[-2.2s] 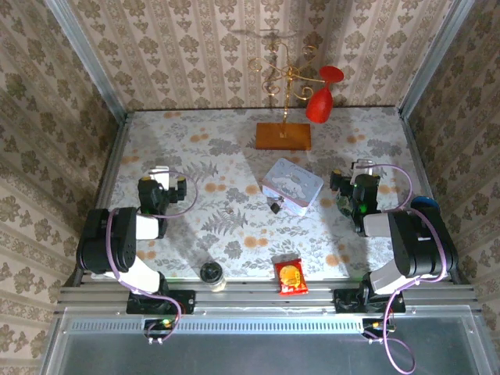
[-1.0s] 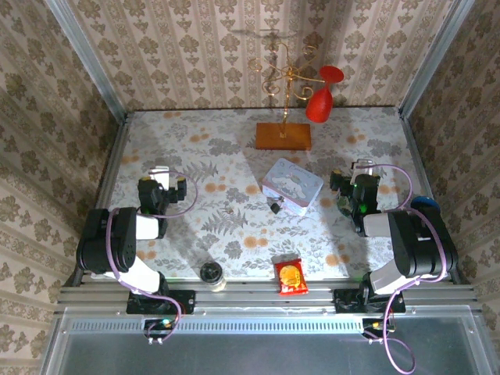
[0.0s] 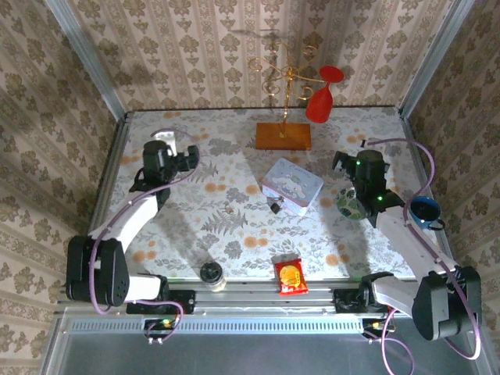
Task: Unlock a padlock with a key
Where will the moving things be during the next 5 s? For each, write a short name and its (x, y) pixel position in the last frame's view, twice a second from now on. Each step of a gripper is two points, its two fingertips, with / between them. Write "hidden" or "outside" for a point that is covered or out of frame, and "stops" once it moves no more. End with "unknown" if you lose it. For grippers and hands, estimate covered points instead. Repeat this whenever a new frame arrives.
pale blue tin box: (292, 186) (292, 186) (290, 185) (280, 182) (268, 180) (266, 180) (263, 180) stops
small black padlock: (276, 207) (276, 207) (276, 206) (272, 205) (267, 203) hidden hidden hidden hidden hidden (263, 203)
robot's left gripper: (166, 148)/(193, 145) (216, 160)/(239, 159) (251, 167)/(265, 168) (255, 171)/(266, 172) (234, 180)/(247, 179) (207, 168)/(225, 163) (157, 186)/(178, 172) (154, 191)/(175, 176) (155, 192)/(176, 176) (161, 191)/(179, 178) (192, 182)/(206, 176)
robot's right gripper: (344, 155)/(374, 162) (318, 189)/(338, 195) (305, 191)/(325, 197) (288, 181)/(306, 185) (270, 174)/(288, 174) (261, 175)/(278, 169) (235, 220)/(242, 212) (228, 216)/(236, 206) (229, 216)/(232, 212) (234, 214)/(235, 214) (240, 195)/(240, 195)

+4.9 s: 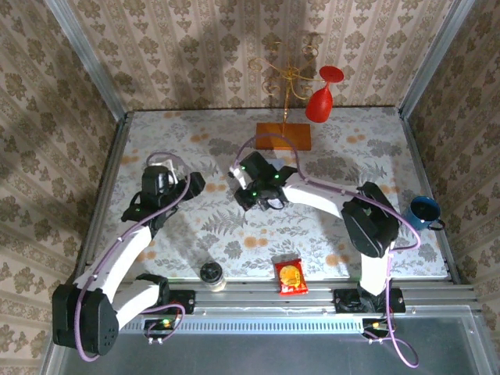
small silver key: hidden (234, 191) (231, 187) (230, 186) (230, 185) (229, 184) (228, 183) hidden hidden hidden hidden
robot's left gripper: (185, 183)/(200, 176) (212, 169)/(221, 170) (224, 169)/(228, 171) (226, 170)/(230, 171) (232, 168)/(234, 169) (231, 169)/(234, 170) (229, 169)/(230, 169) (217, 164)/(218, 164) (208, 165)/(208, 165) stops
robot's right gripper: (239, 199)/(239, 198) (239, 189)/(239, 188) (234, 186)/(235, 186) (234, 186)/(235, 186) (233, 184)/(233, 184) (232, 183)/(232, 183) (231, 182)/(232, 182) (230, 187)/(240, 181) (215, 184)/(225, 175) (210, 186)/(219, 177) (210, 176)/(211, 176)

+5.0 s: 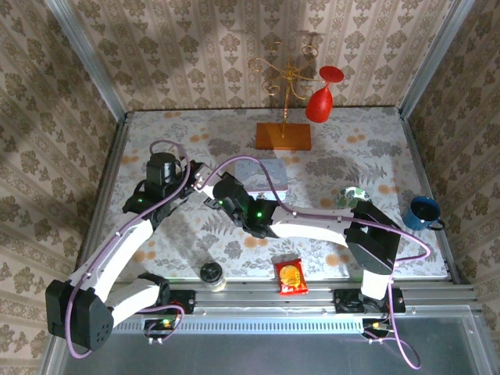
robot's left gripper: (208, 167)/(208, 167) (207, 167)/(208, 166) (207, 165)/(208, 164) (206, 168)/(206, 167) (206, 168)/(206, 168) (205, 167)/(205, 167) (196, 169)/(205, 159) (195, 156)/(203, 149) (225, 155)/(229, 152) (237, 157)/(238, 156) (239, 155)/(239, 155)
robot's right gripper: (210, 176)/(211, 176) (218, 182)/(219, 182) (218, 188)/(224, 181) (212, 182)/(217, 176) (211, 180)/(217, 173) (212, 178)/(213, 178) (214, 179)/(215, 179) (252, 162)/(252, 162) (244, 168)/(245, 168) stops

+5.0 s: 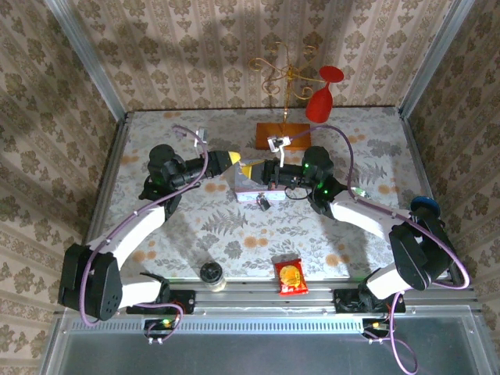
small silver key: (240, 164) (237, 159) (239, 166) (243, 169) (242, 167) (242, 166) (242, 166) (242, 165) (268, 165) (301, 180) hidden
robot's left gripper: (239, 155)/(239, 155) (235, 151)/(235, 151) (238, 154)/(238, 154) (244, 158)/(244, 158) (243, 154)/(244, 154) (243, 153)/(243, 153) (243, 153)/(243, 153) (241, 152)/(242, 153) (218, 161)/(235, 159) (232, 192)/(253, 191) (252, 198)/(272, 197)
robot's right gripper: (242, 169)/(243, 168) (246, 177)/(251, 173) (255, 172)/(260, 167) (244, 164)/(246, 161) (242, 165)/(244, 161) (242, 168)/(244, 166) (243, 168)/(245, 167) (245, 166)/(245, 166) (272, 166)/(272, 166) (305, 191)/(305, 191) (323, 195)/(323, 195)

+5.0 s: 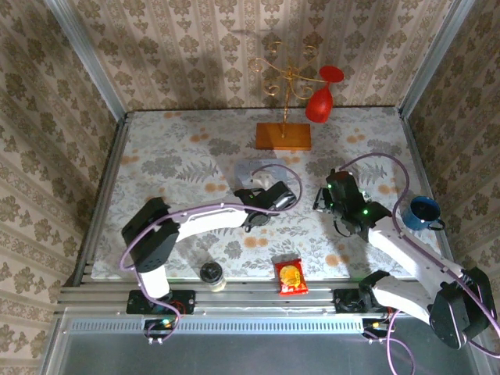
robot's left gripper: (251, 198)/(272, 197) (260, 201)/(279, 200) (257, 202)/(271, 200) (257, 201)/(268, 200) (256, 199)/(267, 198) (260, 198)/(267, 198) (260, 198)/(267, 197) (259, 199)/(269, 197) (258, 200)/(268, 199) (260, 201)/(268, 200) (265, 194)/(273, 193)
robot's right gripper: (323, 195)/(323, 195) (332, 199)/(332, 199) (330, 198)/(330, 198) (328, 197)/(329, 197) (328, 197)/(328, 198) (328, 197)/(328, 198) (322, 205)/(323, 205) (321, 202)/(321, 202) (321, 202)/(321, 202) (320, 206)/(321, 206) (298, 214)/(299, 214)

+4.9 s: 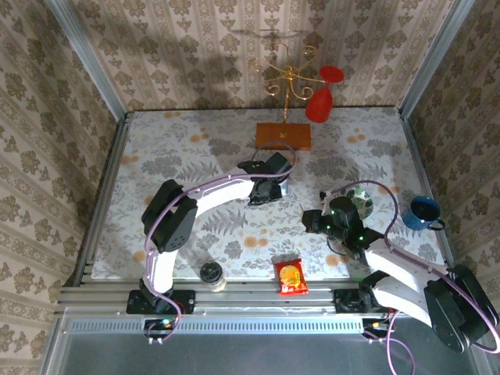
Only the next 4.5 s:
small silver key: (302, 208) (292, 206) (283, 203) (275, 201) (274, 201) (274, 201) (273, 201) (272, 200) (273, 199) (276, 199)
robot's right gripper: (303, 215)/(303, 215) (286, 212)/(286, 212) (278, 209)/(279, 209) (277, 207)/(277, 207) (276, 207)/(277, 207) (275, 207)/(275, 207) (274, 208)/(274, 208) (273, 208)/(274, 208) (273, 206)/(274, 206) (277, 204)/(278, 204)

